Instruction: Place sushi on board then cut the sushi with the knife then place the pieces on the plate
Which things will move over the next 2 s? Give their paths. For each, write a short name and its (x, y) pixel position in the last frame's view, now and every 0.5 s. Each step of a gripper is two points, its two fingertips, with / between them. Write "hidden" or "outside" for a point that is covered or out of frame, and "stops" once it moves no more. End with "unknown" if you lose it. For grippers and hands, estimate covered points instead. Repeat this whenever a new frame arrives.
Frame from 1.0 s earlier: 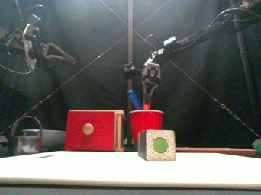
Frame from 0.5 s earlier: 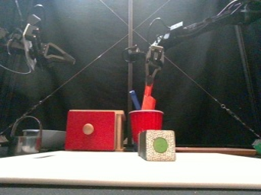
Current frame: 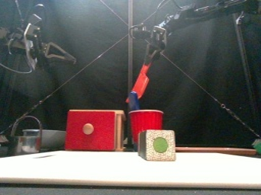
red plastic knife: (140, 84) (130, 73) (125, 66) (123, 67) (121, 68)
left gripper: (76, 60)/(75, 63) (77, 62)/(75, 65) (81, 61)/(80, 68) (95, 61)/(92, 74) (106, 68)/(101, 80)
right gripper: (146, 65)/(148, 66) (147, 55)/(149, 57) (148, 50)/(150, 52) (147, 49)/(149, 51) (145, 50)/(147, 52)

